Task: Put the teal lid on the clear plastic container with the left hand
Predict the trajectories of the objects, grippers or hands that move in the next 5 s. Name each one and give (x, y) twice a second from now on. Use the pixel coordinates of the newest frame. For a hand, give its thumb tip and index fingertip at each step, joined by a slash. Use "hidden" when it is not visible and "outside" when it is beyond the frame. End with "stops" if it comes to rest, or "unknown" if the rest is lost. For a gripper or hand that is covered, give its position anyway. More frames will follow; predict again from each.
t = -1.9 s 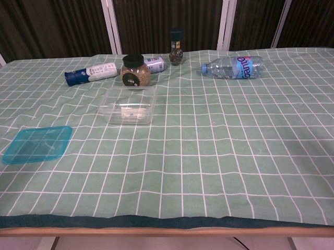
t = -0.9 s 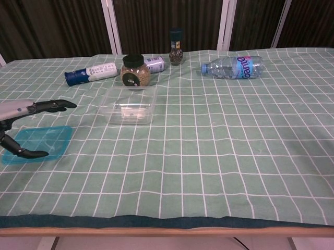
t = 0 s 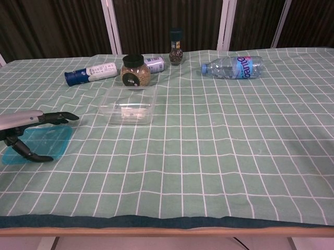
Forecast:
teal plastic lid: (38, 144) (37, 143) (37, 141) (36, 142) (34, 141) (30, 143) (26, 138) (22, 120) (71, 92) (115, 86) (131, 89)
left robot hand: (53, 159)/(79, 118) (52, 161)/(79, 121) (53, 161)/(79, 122) (54, 158)/(78, 124) (53, 155)/(76, 129) (49, 156)/(71, 136) (43, 154)/(66, 132) (42, 139)/(65, 113) (94, 109)/(113, 86) (140, 102)/(153, 83) (157, 105)/(166, 87)

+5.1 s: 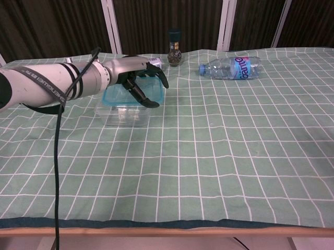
teal plastic lid: (134, 90) (129, 97) (122, 97) (118, 97) (118, 95) (116, 94) (115, 95) (112, 96) (110, 99) (108, 100) (106, 99)
clear plastic container: (126, 107) (126, 107) (124, 107) (121, 106) (120, 107) (117, 108) (115, 108) stops
left robot hand: (159, 105)/(168, 88) (152, 116)/(164, 99) (143, 115)/(156, 99) (139, 114)/(152, 99) (139, 111)/(152, 97) (137, 111)/(150, 97) (136, 111)/(148, 97) (134, 111)/(146, 87) (131, 111)/(147, 81) (128, 114)/(146, 84) (127, 117)/(144, 86)

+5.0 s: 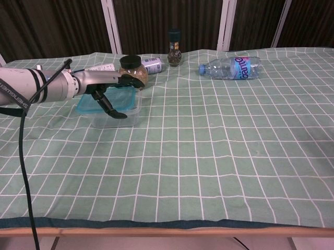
teal plastic lid: (106, 99) (109, 101) (109, 101) (109, 101) (109, 101) (109, 101) (109, 101) (111, 101) (113, 101) stops
left robot hand: (127, 117)/(144, 86) (128, 117)/(146, 85) (131, 116)/(149, 83) (127, 107)/(149, 70) (122, 114)/(136, 87) (126, 115)/(130, 91) (131, 119)/(133, 95) (134, 121)/(135, 97) (136, 122)/(138, 98) stops

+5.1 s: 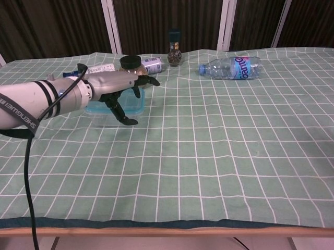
left robot hand: (138, 122)/(139, 98) (136, 122)/(138, 94) (134, 111)/(147, 70) (112, 93)/(112, 80) (92, 92)/(99, 86) (96, 101)/(107, 88) (99, 106)/(109, 95) (101, 105)/(111, 97) (102, 101)/(112, 90) (94, 112)/(106, 99) (93, 118)/(104, 106)

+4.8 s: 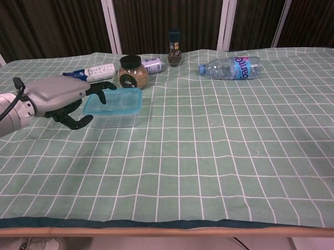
left robot hand: (92, 116)/(104, 104) (93, 121)/(104, 108) (93, 123)/(105, 109) (94, 124)/(106, 110) (94, 125)/(107, 111) (94, 125)/(106, 111) (89, 119)/(101, 107) (88, 119)/(99, 109) (90, 122)/(101, 111) (91, 124)/(102, 112) (92, 125)/(103, 113)

